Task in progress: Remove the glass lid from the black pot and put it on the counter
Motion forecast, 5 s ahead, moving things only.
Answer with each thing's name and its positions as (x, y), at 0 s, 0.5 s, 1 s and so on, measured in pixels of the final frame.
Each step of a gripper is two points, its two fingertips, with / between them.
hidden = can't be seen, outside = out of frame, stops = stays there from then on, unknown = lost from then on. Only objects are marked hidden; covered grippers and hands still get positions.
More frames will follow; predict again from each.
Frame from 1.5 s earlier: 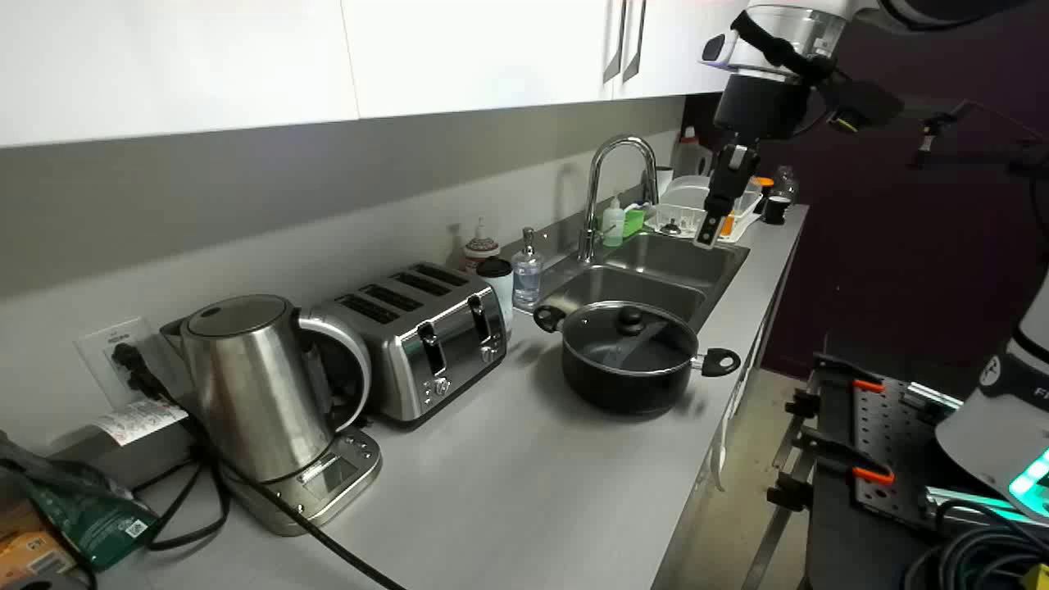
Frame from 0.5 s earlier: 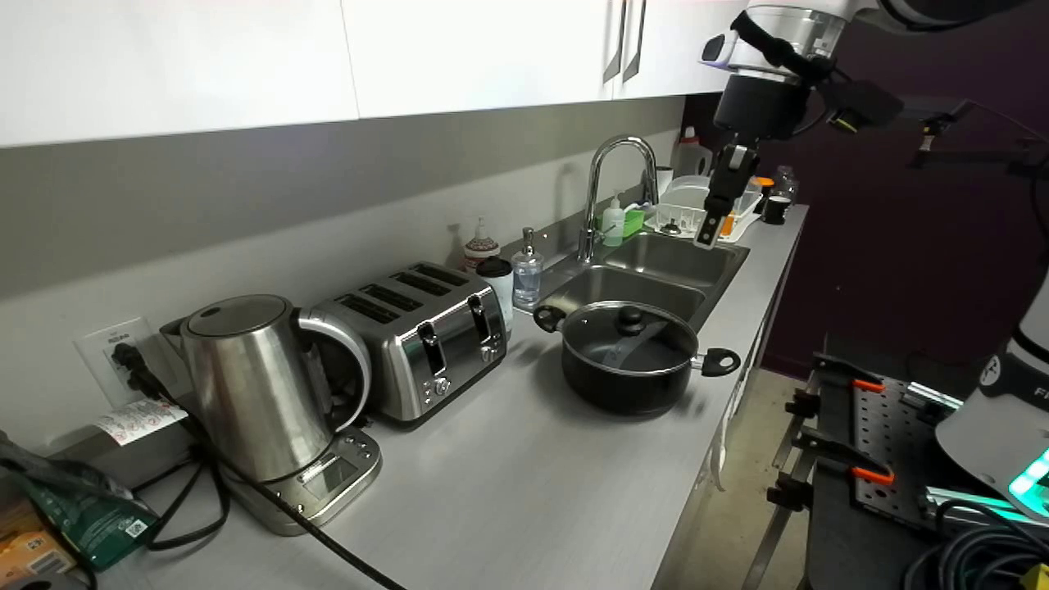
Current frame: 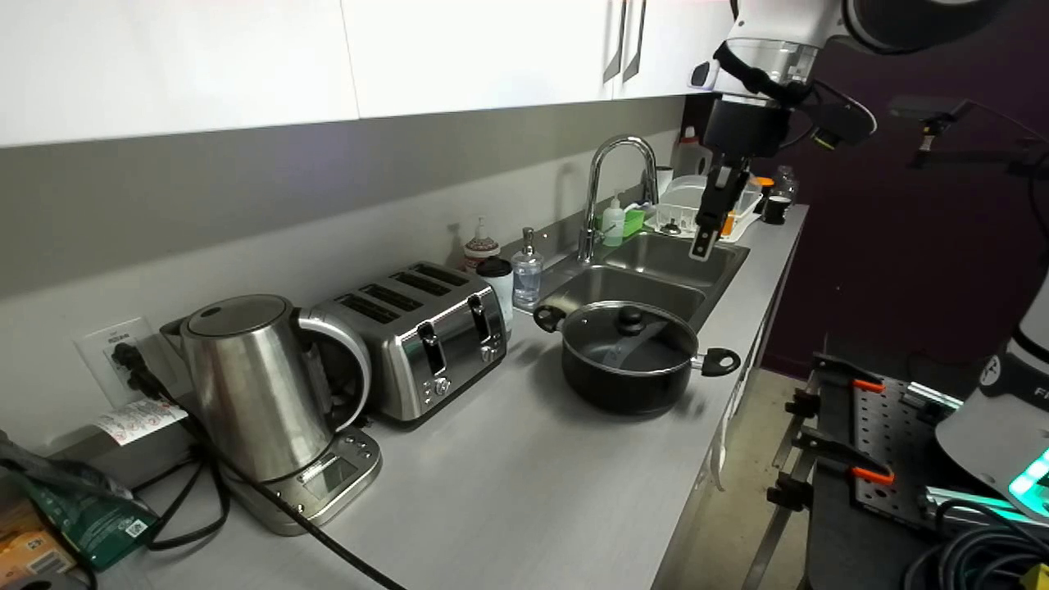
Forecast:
gripper: (707, 238)/(695, 257) (704, 243)/(687, 262) (690, 247)/(671, 266) (671, 253)/(658, 277) (657, 267)/(652, 292) (663, 288)/(665, 312) (658, 293)/(662, 317) (631, 298)/(638, 323) (611, 303)/(615, 328) (611, 306)/(615, 332) (628, 303)/(629, 328)

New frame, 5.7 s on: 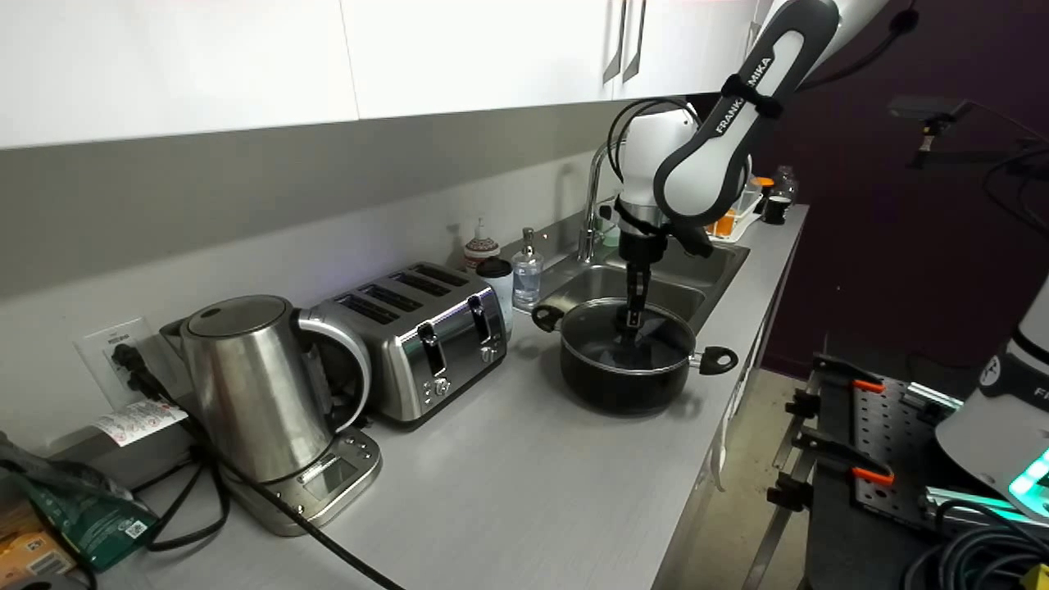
glass lid with black knob: (628, 333) (628, 329) (632, 316) (635, 321) (632, 363) (629, 405) (617, 436) (597, 456) (580, 464) stops
gripper: (631, 311)/(632, 324) (632, 309)/(632, 322) (638, 289)/(638, 301) (637, 291)/(640, 304) (628, 321)/(636, 341) (627, 363)/(641, 389) (610, 405)/(624, 431) (591, 420)/(601, 445) (583, 426)/(593, 450) (580, 419)/(596, 457) (592, 419)/(615, 465)

